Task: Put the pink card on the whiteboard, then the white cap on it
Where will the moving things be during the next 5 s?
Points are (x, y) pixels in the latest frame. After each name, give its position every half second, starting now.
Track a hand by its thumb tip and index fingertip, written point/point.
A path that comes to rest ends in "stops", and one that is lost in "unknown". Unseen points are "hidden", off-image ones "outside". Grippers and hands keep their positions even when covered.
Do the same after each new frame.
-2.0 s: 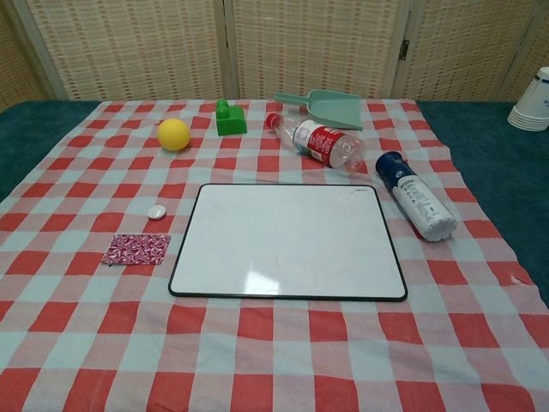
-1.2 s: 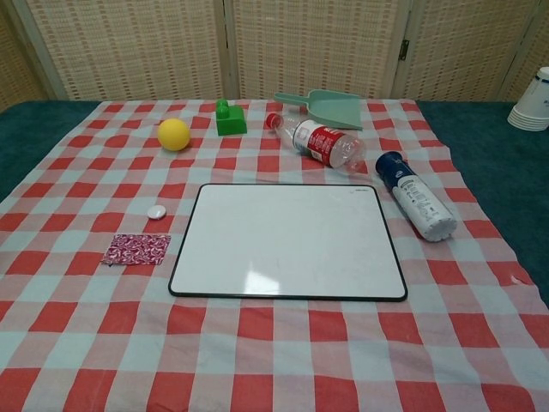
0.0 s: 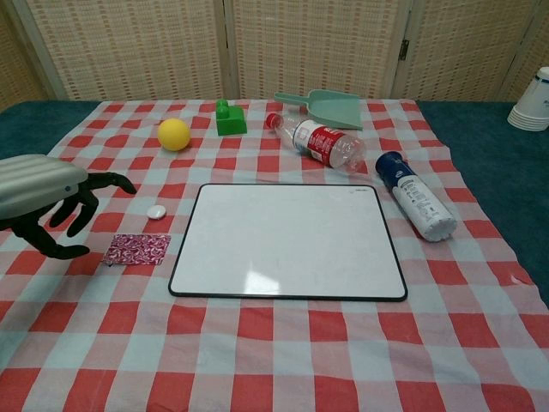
robot hand: (88, 250)/(134, 192) (89, 253)/(124, 204) (95, 262)/(121, 219) (103, 259)/(123, 219) (114, 263)/(131, 222) (124, 266)/(139, 229) (125, 268)/(141, 230) (126, 269)/(142, 232) stops

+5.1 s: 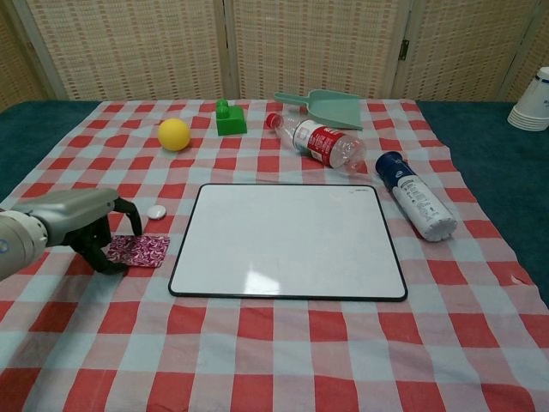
pink patterned card: (136, 251) (163, 237) (224, 228) (252, 225) (271, 228) stops
robot hand: (127, 267)/(138, 235) (152, 251)/(165, 221) (213, 243)/(226, 212) (244, 238)/(252, 209) (260, 239)/(268, 204) (225, 228)/(237, 192) (147, 209)/(162, 182) (152, 215)/(166, 191) (152, 221)/(166, 197) (152, 221)/(163, 200) (154, 222)/(164, 202)

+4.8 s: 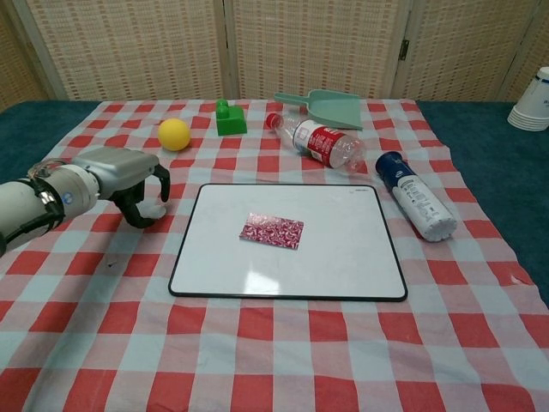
round white cap: (156, 212) (156, 212) (156, 212) (157, 211) (160, 208) (208, 204) (258, 219) (272, 224) (275, 221) (276, 227) (276, 227)
robot hand: (154, 221)/(164, 201) (154, 223)/(164, 203) (155, 221)/(163, 203) (156, 219)/(161, 204) (157, 215)/(162, 200) (204, 213)/(210, 196) (254, 228)/(260, 210) (268, 233)/(274, 215) (272, 230)/(278, 213) (271, 231)/(278, 209) (251, 209)/(261, 185)

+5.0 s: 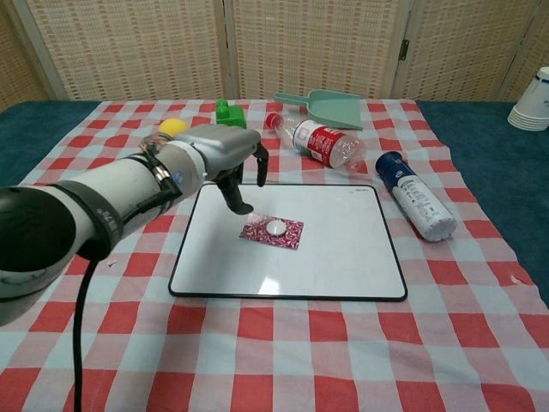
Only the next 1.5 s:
robot hand: (251, 209)/(261, 185) (127, 164)/(132, 148) (0, 148)/(3, 125) outside

